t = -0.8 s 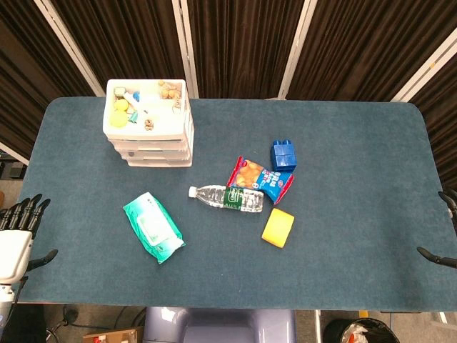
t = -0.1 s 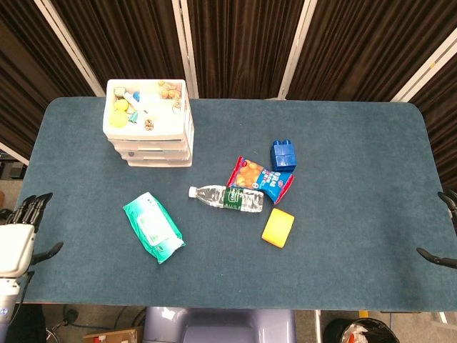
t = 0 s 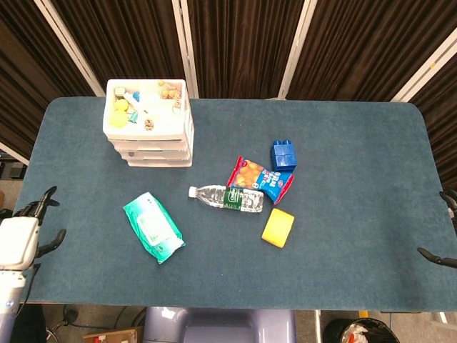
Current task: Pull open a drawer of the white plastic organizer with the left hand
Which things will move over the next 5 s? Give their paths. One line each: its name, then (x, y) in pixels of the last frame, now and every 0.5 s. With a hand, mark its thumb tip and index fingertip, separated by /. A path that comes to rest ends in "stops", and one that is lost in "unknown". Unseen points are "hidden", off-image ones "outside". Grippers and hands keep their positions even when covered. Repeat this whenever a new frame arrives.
left robot hand: (65, 229)/(56, 186) (98, 203)/(99, 175) (129, 185)/(133, 165) (148, 177)/(151, 159) (157, 172)/(161, 157) (163, 172)/(168, 158) (166, 175)/(172, 161) (165, 182)/(171, 167) (155, 180)/(163, 162) (146, 172)/(154, 159) (143, 172)/(151, 162)

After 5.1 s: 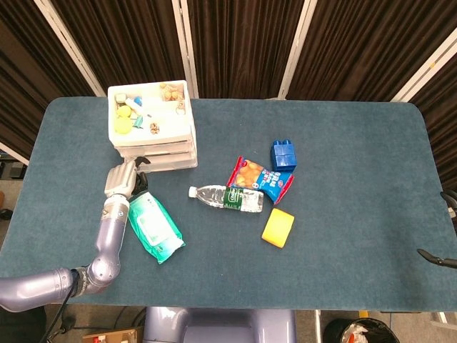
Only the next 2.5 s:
clear plastic drawer: (159, 149) (161, 154) (163, 161) (166, 169) stops
left robot hand: (143, 172)/(150, 163) (146, 181)/(154, 172) (151, 190)/(159, 182) (155, 198)/(165, 189) (150, 213)/(154, 182) (115, 228)/(113, 180)

